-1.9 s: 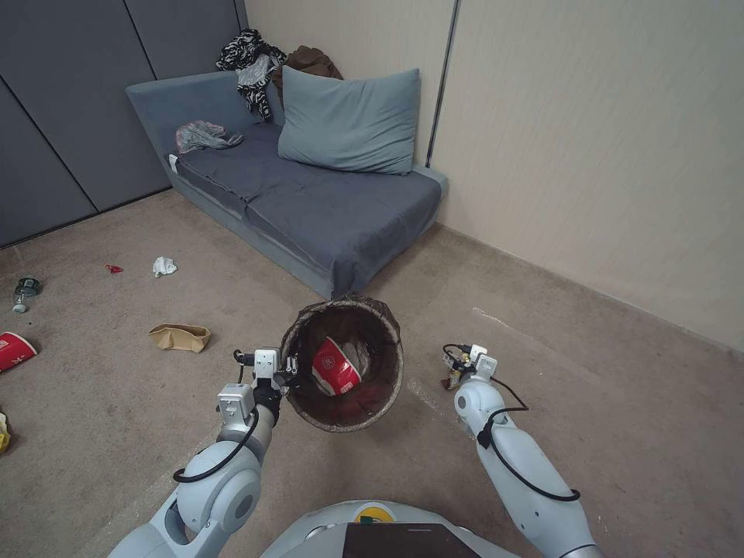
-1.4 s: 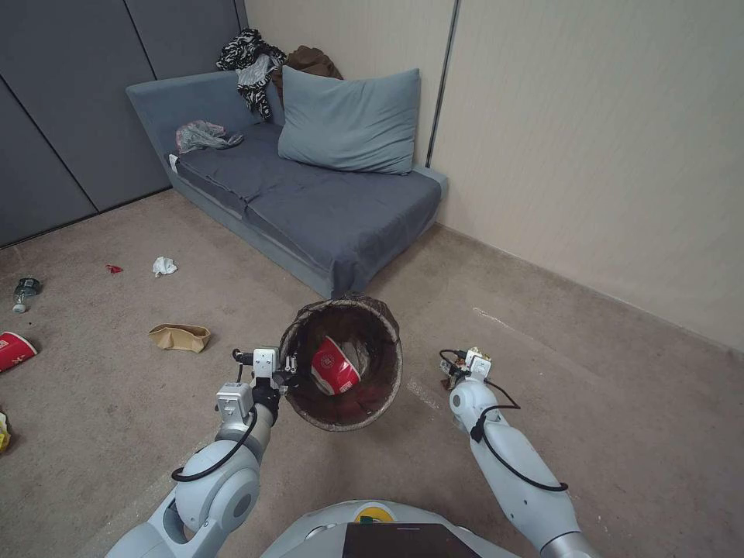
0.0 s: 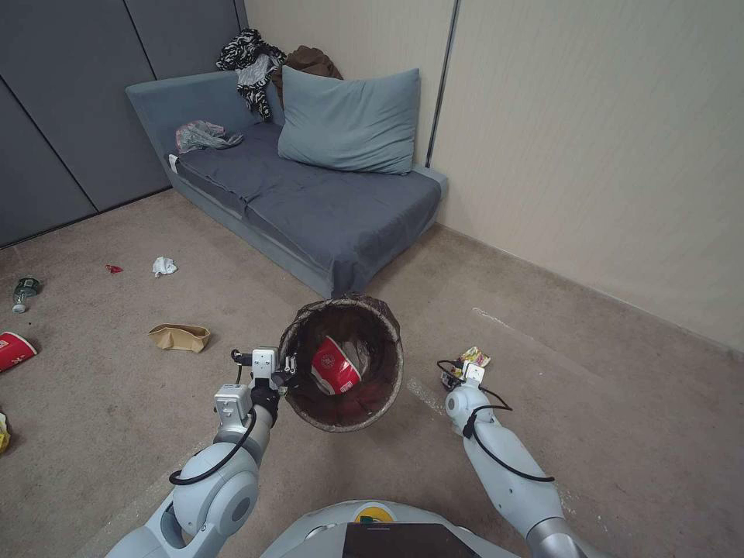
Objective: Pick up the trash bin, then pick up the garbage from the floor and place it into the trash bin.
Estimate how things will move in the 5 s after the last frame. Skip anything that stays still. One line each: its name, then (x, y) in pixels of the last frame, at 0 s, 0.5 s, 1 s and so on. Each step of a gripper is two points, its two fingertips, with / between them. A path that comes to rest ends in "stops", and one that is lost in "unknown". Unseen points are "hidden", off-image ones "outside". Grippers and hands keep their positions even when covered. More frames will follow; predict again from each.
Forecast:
yellow and silver snack wrapper: (466, 369) (464, 364) (464, 362) (483, 317) (493, 253) (454, 239) (398, 273) (353, 326) (343, 345) (342, 349) (332, 392)
robot's right gripper: (476, 384)/(448, 372) (465, 379)/(455, 375) (461, 376)/(461, 376) (482, 329)/(482, 328) (487, 259)/(487, 259) (456, 247)/(456, 247) (408, 272)/(408, 272) (359, 343)/(359, 343) (349, 371)/(348, 371) (357, 359)/(343, 377) (373, 348)/(339, 389)

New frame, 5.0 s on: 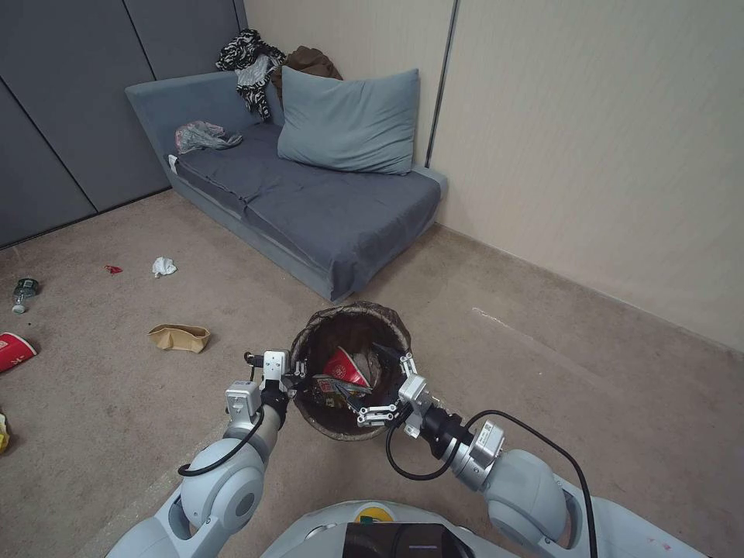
brown paper bag: (180, 337) (180, 337) (180, 337) (180, 337) (180, 337) (195, 330) (209, 323) (231, 314) (255, 306) (282, 298) (311, 292)
robot's right gripper: (373, 348)/(339, 389) (395, 304)/(353, 345) (491, 238)/(439, 248) (549, 276)/(494, 275) (536, 308)/(483, 307) (529, 309)/(477, 307) (524, 308)/(472, 308) (521, 307)/(470, 307) stops

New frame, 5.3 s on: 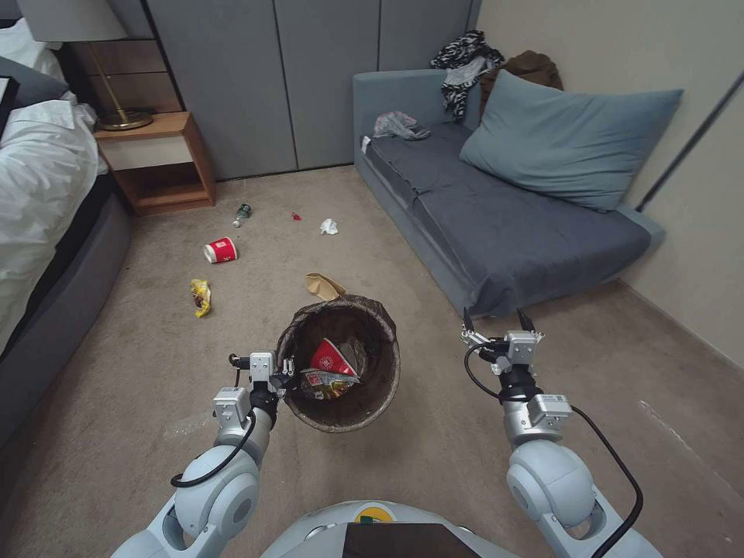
brown paper bag: (328, 289) (360, 289) (392, 289) (408, 290) (412, 291) (412, 296) (414, 312) (418, 336) (425, 365) (429, 385) (430, 391)

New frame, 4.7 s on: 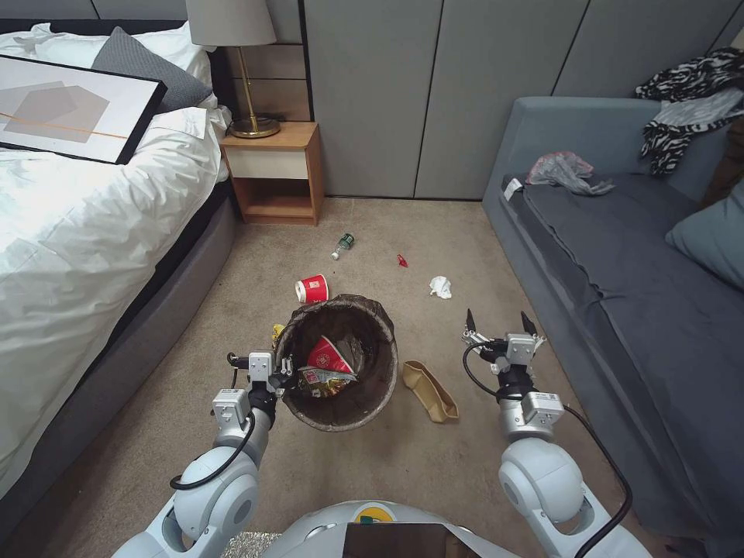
brown paper bag: (430, 391) (430, 391) (430, 391) (430, 391) (430, 391) (430, 391) (430, 391) (428, 391) (428, 388) (429, 385) (440, 344)
robot's right gripper: (522, 314)/(470, 310) (503, 310)/(459, 314) (482, 321)/(448, 331) (457, 338)/(428, 351) (449, 353)/(421, 366) (446, 366)/(418, 379) (446, 375)/(419, 387) (440, 380)/(413, 392) (429, 382)/(416, 388) (426, 380)/(426, 380) (441, 336)/(440, 336)

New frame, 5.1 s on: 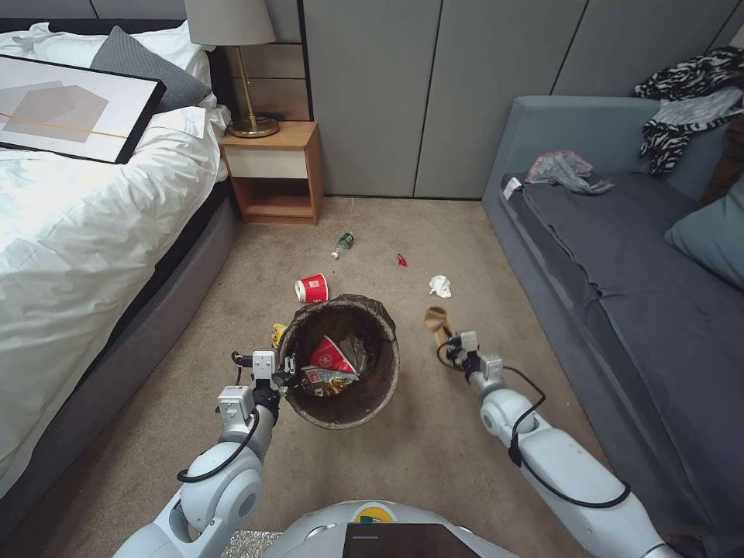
brown paper bag: (443, 334) (431, 285) (413, 259) (372, 316) (354, 351) (353, 356) (359, 369) (357, 371) (353, 369) stops
robot's right gripper: (445, 325)/(445, 325) (464, 241)/(463, 241) (417, 240)/(416, 240) (379, 293)/(379, 293) (353, 341)/(353, 341) (356, 344)/(351, 349) (368, 327)/(344, 351) (432, 265)/(387, 285) (516, 270)/(465, 273) (523, 318)/(472, 319) (514, 339)/(464, 339)

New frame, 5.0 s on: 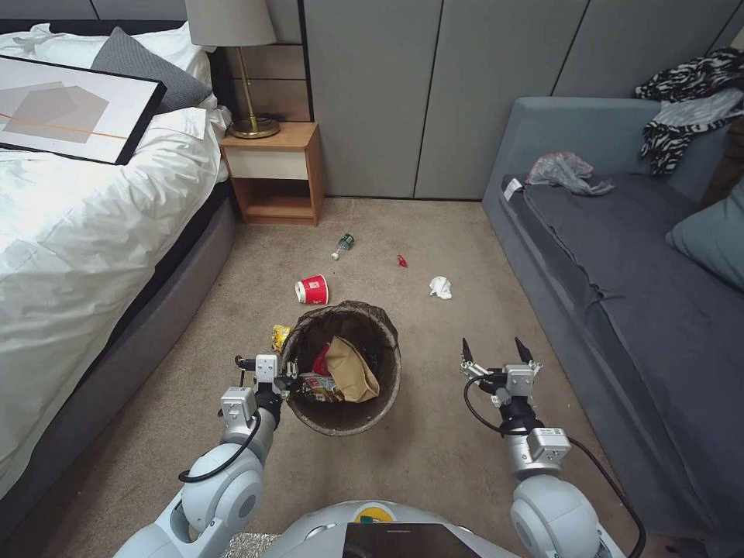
robot's right gripper: (514, 339)/(464, 339) (516, 334)/(466, 333) (515, 332)/(465, 332) (515, 331)/(465, 330) (515, 329)/(465, 327) (519, 324)/(470, 322) (501, 331)/(460, 333) (484, 345)/(448, 350) (485, 353)/(450, 358) (486, 365)/(452, 370) (488, 383)/(454, 387)

